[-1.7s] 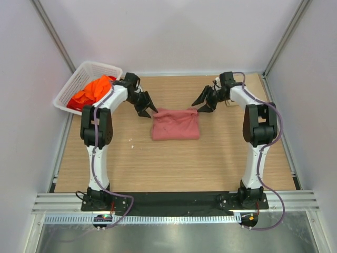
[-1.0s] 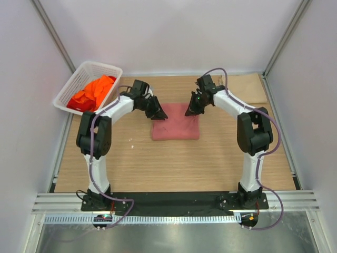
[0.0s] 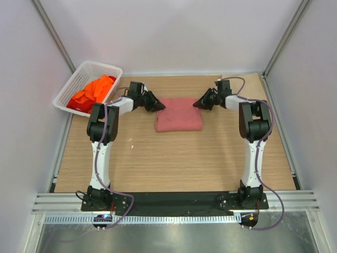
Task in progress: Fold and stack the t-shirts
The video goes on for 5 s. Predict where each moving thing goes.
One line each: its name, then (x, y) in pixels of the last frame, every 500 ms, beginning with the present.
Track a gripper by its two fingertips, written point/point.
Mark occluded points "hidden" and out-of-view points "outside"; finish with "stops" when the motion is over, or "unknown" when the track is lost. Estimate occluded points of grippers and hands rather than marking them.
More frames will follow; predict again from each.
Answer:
robot's left gripper: (164, 108)/(165, 107) (169, 109)/(171, 108) (166, 123)/(167, 122) (174, 126)/(175, 125) (167, 129)/(168, 128) (164, 123)/(165, 122) (166, 105)/(167, 104) (167, 109)/(168, 108) (166, 108)/(166, 107) (163, 106)/(164, 105) (162, 109)/(163, 108)
robot's right gripper: (194, 105)/(194, 106) (191, 108)/(192, 109) (191, 123)/(191, 123) (179, 123)/(179, 123) (188, 124)/(188, 124) (190, 124)/(190, 124) (183, 101)/(183, 101) (184, 106)/(184, 106) (194, 106)/(194, 106) (200, 102)/(200, 102) (184, 115)/(185, 116)

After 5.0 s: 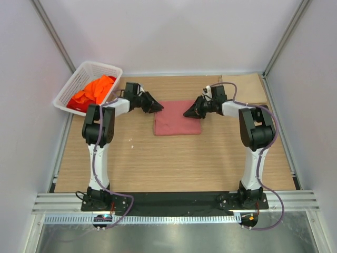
folded pink t-shirt: (177, 118) (176, 119) (174, 120) (174, 120) (175, 120) (176, 120) (198, 107) (220, 93) (230, 86) (235, 83) (238, 81)
robot's left gripper: (162, 109)/(163, 108) (156, 117)/(160, 114) (151, 111)/(157, 107) (148, 126)/(154, 122) (147, 127)/(153, 123) (145, 127)/(151, 123) (144, 134)/(150, 129) (147, 138)/(152, 134) (151, 135)/(157, 131) (153, 131)/(159, 128) (155, 130)/(161, 126)
robot's right gripper: (184, 115)/(185, 116) (196, 117)/(199, 120) (192, 105)/(203, 109) (185, 108)/(196, 110) (184, 112)/(186, 112) (191, 110)/(191, 110) (209, 87)/(209, 87) (228, 75)/(228, 75) (236, 71)/(236, 71) (242, 68)/(242, 68) (245, 66)/(245, 66)

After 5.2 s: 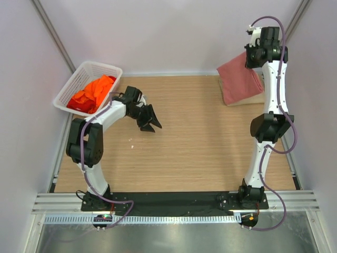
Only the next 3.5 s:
folded pink t-shirt: (240, 80) (242, 82) (244, 84) (246, 88) stops
robot's left gripper: (156, 131)/(161, 127) (157, 132)/(162, 128) (159, 133)/(165, 129) (163, 136)/(169, 132) (161, 137)/(167, 134) (143, 151)/(150, 146) (136, 166)/(141, 159) unknown
robot's right gripper: (247, 65)/(247, 65) (248, 68)/(248, 68) (253, 69)/(253, 69) (253, 75)/(259, 75) (251, 57)/(269, 59) (174, 100)/(189, 99) (199, 152)/(211, 155) unknown

